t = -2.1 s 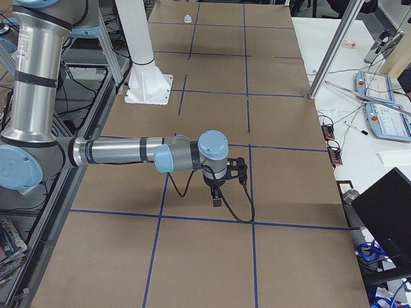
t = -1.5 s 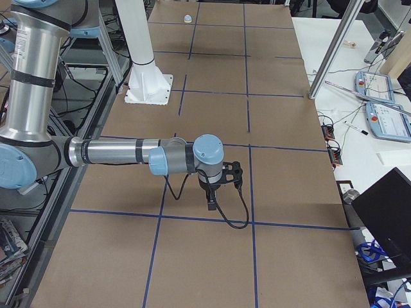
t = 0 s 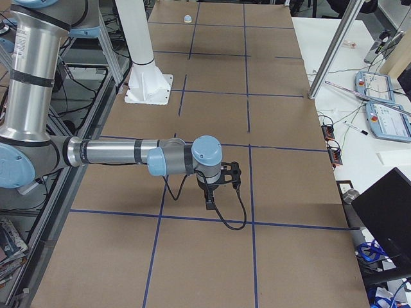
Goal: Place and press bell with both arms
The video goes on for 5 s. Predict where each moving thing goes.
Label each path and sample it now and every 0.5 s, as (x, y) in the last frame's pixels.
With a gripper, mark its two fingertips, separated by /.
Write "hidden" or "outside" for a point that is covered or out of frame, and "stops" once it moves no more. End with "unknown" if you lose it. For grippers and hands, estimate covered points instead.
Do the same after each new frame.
small blue and white bell: (187, 19) (187, 19) (187, 19) (187, 19) (187, 19) (187, 19) (187, 19) (187, 19) (187, 19) (191, 21) (195, 25)
robot's left gripper: outside outside (214, 10)/(212, 15) (204, 16)/(201, 22) (194, 17)/(192, 22) (190, 18)/(188, 23) (189, 19)/(187, 24) (189, 19)/(187, 25) (189, 20)/(187, 25) (190, 22)/(188, 26) (197, 28)/(195, 32)

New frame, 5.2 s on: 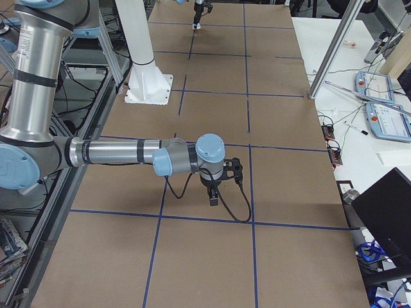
small blue and white bell: (196, 26) (211, 44) (225, 62) (240, 80) (237, 87) (236, 91) stops
robot's left gripper: (201, 32)/(199, 35) (216, 43)/(215, 46) (234, 57)/(233, 61) (241, 79)/(241, 85) (237, 88)/(237, 94) (235, 89)/(235, 96) (237, 86)/(237, 96) (247, 77)/(248, 86) (251, 58)/(253, 65) (243, 43)/(244, 49) (236, 30)/(237, 36)
robot's right gripper: (210, 181)/(213, 202) (210, 182)/(213, 203) (210, 184)/(213, 205) (210, 184)/(213, 205) (211, 183)/(214, 205) (211, 183)/(214, 204) (212, 182)/(214, 203) (222, 170)/(227, 190) (235, 127)/(238, 145) (235, 94)/(235, 109) (230, 80)/(228, 88)

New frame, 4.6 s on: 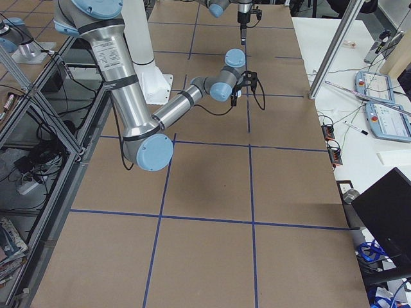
robot's left gripper: (241, 40)/(242, 46) (235, 28)/(235, 33) (232, 24)/(232, 29) (232, 24)/(232, 29) (232, 24)/(232, 29) (232, 23)/(232, 29) (232, 23)/(232, 29) (232, 22)/(230, 27) (234, 7)/(230, 13) outside/(229, 1) outside
robot's right gripper: (234, 89)/(233, 103) (231, 79)/(229, 85) (235, 86)/(235, 86) (236, 88)/(236, 88) (236, 90)/(236, 90) (236, 89)/(236, 89) (238, 87)/(238, 87) (236, 106)/(235, 111) (230, 141)/(231, 159) (216, 174)/(218, 195) (211, 181)/(214, 202)

